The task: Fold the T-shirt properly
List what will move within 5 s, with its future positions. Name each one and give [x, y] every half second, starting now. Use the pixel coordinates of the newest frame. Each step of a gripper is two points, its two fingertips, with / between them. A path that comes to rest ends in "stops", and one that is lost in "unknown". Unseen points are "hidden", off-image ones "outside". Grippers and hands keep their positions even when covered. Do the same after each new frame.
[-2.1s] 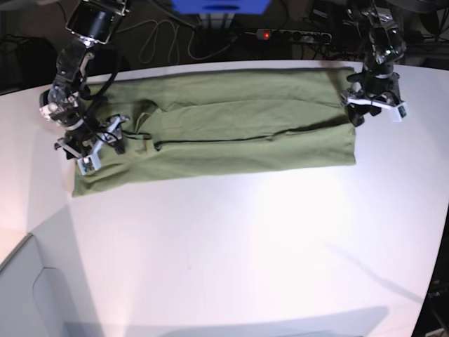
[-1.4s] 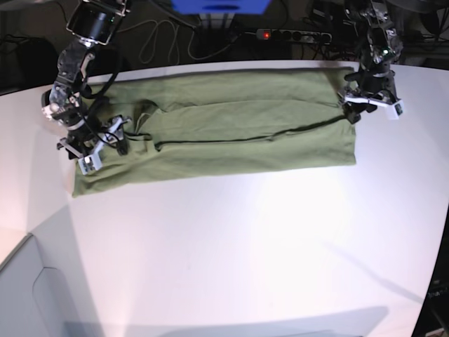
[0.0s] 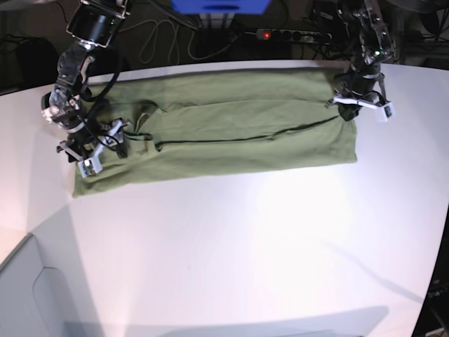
green T-shirt: [214, 127] [225, 128] [207, 128] [193, 130] [187, 130] [185, 130] stops
robot's left gripper: [361, 113]/[359, 114] [380, 120]/[379, 121] [323, 144]/[321, 144] [243, 139]/[241, 139] [218, 142]/[216, 141] [215, 146]/[213, 146] [219, 155]/[201, 150] [278, 143]/[261, 141] [218, 116]/[202, 109] [227, 122]/[211, 113] [239, 114]/[224, 107]
robot's right gripper: [118, 160]/[96, 166] [118, 165]/[95, 171] [125, 163]/[101, 171] [122, 162]/[98, 170] [122, 162]/[97, 170] [122, 162]/[98, 170] [120, 161]/[95, 170] [121, 162]/[96, 170] [120, 162]/[96, 170] [111, 162]/[83, 170] [111, 148]/[83, 154]

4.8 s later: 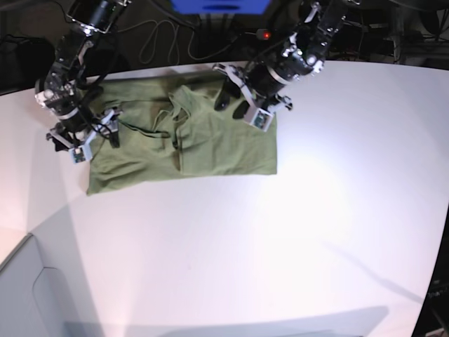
green T-shirt: [182, 128] [179, 132] [179, 133] [181, 133] [185, 133] [197, 132] [213, 130] [235, 125] stops
robot's left gripper: [246, 123]/[230, 116] [235, 112]/[220, 105] [234, 111]/[220, 104] [235, 111]/[220, 104] [236, 132]/[219, 124] [314, 133]/[298, 133] [303, 141]/[288, 141] [302, 140]/[287, 140] [303, 137]/[288, 137] [315, 122]/[294, 120] [326, 122]/[305, 121]
robot's right gripper: [109, 151]/[81, 157] [111, 148]/[84, 154] [116, 146]/[88, 151] [106, 148]/[104, 148] [116, 157]/[114, 158] [135, 164]/[133, 165] [181, 163]/[179, 165] [261, 141]/[260, 143] [263, 134]/[253, 150] [211, 160]/[184, 185] [212, 140]/[189, 163]

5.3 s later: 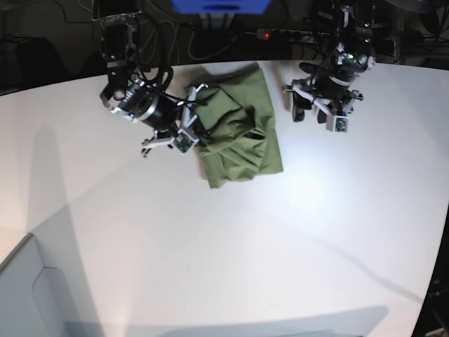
robot's left gripper: [330, 123]/[309, 122] [330, 124]/[309, 123] [330, 125]/[309, 125] [349, 135]/[327, 136] [415, 134]/[395, 140] [415, 133]/[395, 139] [414, 130]/[394, 136] [414, 130]/[394, 136] [410, 123]/[390, 129] [409, 119]/[390, 125] [411, 127]/[391, 134]
robot's right gripper: [203, 146]/[199, 150] [201, 137]/[200, 138] [181, 146]/[180, 147] [226, 111]/[225, 112] [248, 83]/[247, 84] [249, 89]/[231, 116] [217, 132]/[197, 151] [208, 152]/[207, 153] [252, 164]/[251, 166] [278, 160]/[269, 173] [247, 125]/[227, 149]

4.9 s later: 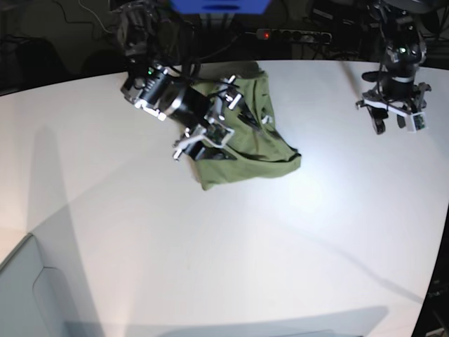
green T-shirt: [233, 128] [233, 128] [233, 127] [234, 127] [234, 127] [234, 128] [244, 137] [203, 140] [181, 140] [179, 138] [184, 139]
robot's left gripper: [411, 123]/[391, 130] [411, 131]/[392, 138] [398, 121]/[379, 128] [345, 116]/[325, 129] [296, 116]/[278, 125] [283, 112]/[280, 114] [290, 133]/[289, 133] [248, 173]/[247, 173] [192, 170]/[192, 169] [196, 188]/[195, 171] [228, 238]/[213, 220]
robot's right gripper: [252, 138]/[232, 162] [262, 83]/[246, 106] [269, 66]/[256, 91] [228, 115]/[207, 139] [218, 111]/[197, 134] [196, 124]/[173, 145] [181, 153]/[177, 157] [110, 154]/[108, 155] [94, 136]/[92, 136] [97, 119]/[95, 120] [98, 115]/[96, 116]

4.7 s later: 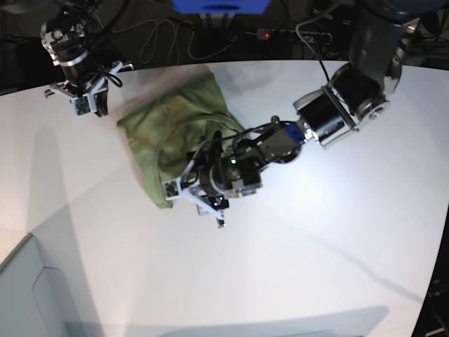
green T-shirt: [183, 139] [184, 138] [184, 138] [191, 137] [197, 138] [205, 138] [208, 138] [210, 138] stops
robot's left gripper: [203, 206]/[197, 185] [297, 240]/[276, 228] [415, 126]/[399, 131] [419, 106]/[404, 112] [416, 104]/[401, 110] [416, 104]/[401, 110] [411, 95]/[396, 102] [409, 93]/[394, 100] [406, 89]/[392, 96] stops
robot's right gripper: [98, 117]/[96, 117] [97, 123]/[95, 123] [93, 141]/[92, 141] [117, 135]/[116, 135] [130, 110]/[129, 110] [117, 113]/[116, 114] [135, 115]/[134, 116] [156, 98]/[154, 99] [144, 110]/[142, 110] [172, 113]/[171, 113] [166, 121]/[165, 122]

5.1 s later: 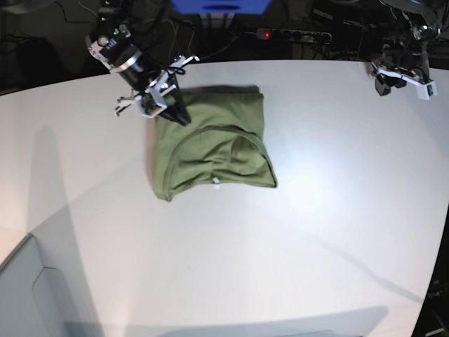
robot's right gripper: [178, 125]/[177, 126] [220, 102]/[219, 103] [236, 125]/[235, 126] [276, 139]/[267, 153] [281, 151]/[270, 170] [273, 171]/[260, 187] [271, 166]/[260, 180] [266, 169]/[265, 170] [247, 180]/[246, 181] [268, 180]/[253, 195] [275, 163]/[262, 177]

